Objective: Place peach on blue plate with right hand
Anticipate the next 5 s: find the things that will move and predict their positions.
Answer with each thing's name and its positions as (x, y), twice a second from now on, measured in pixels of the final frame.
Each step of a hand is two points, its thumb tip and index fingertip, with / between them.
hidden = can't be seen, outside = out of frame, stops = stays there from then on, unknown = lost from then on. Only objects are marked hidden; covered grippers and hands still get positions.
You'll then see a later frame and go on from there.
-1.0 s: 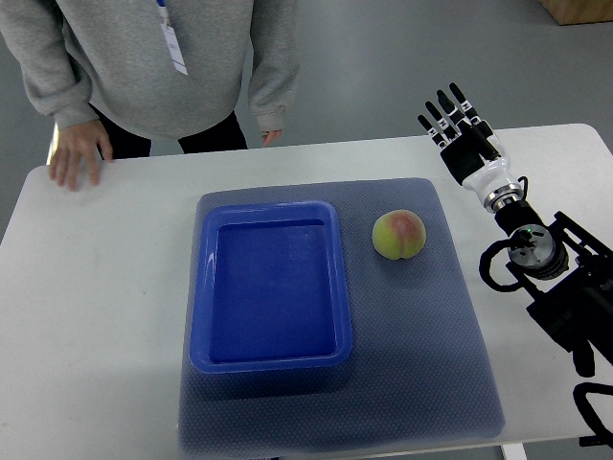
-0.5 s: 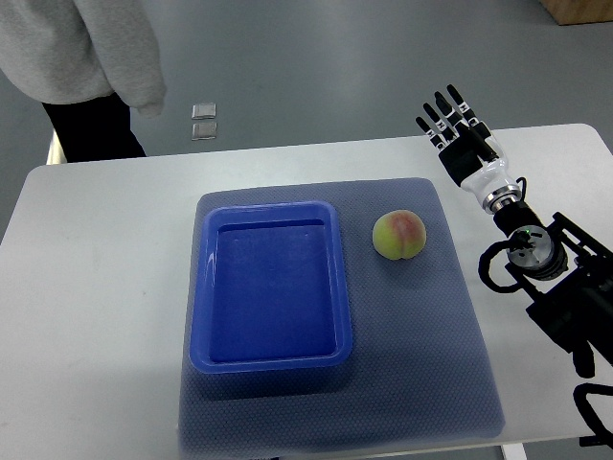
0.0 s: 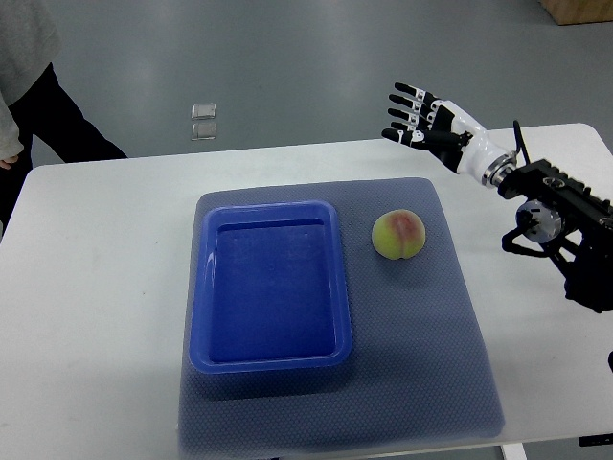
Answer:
yellow-red peach: (398, 235) (398, 235) (398, 235) (398, 235) (398, 238) (379, 177) (360, 115) (268, 223) (248, 275) (263, 280) (263, 280)
black and white robot hand: (383, 133)/(396, 85) (401, 201)/(362, 146) (402, 228)/(364, 175) (402, 254)/(366, 203) (397, 257)/(374, 221) (380, 198)/(352, 158) (363, 139)/(329, 94) (271, 243)/(238, 207) (251, 294)/(219, 262) (268, 301)/(222, 253) (289, 158)/(260, 90)

